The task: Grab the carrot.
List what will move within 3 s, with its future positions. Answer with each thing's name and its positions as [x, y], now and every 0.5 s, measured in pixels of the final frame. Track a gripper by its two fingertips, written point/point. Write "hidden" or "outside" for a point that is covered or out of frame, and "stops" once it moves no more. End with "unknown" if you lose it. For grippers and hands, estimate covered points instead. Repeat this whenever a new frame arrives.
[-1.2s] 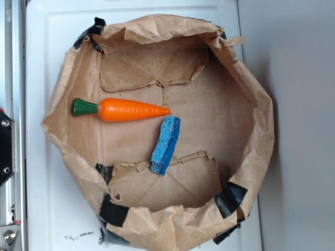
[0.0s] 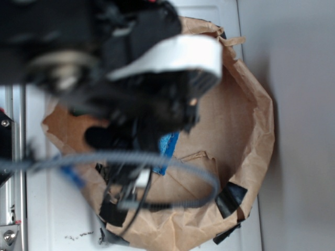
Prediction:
orange toy carrot: [121, 110] [121, 110] [121, 110] [134, 108] [154, 105] [175, 102] [187, 100]
black robot gripper: [144, 99]/[128, 175] [126, 81]/[115, 142] [123, 86]/[114, 135] [132, 88]/[125, 130] [149, 88]/[142, 126] [165, 87]/[160, 121] [175, 87]/[170, 118]

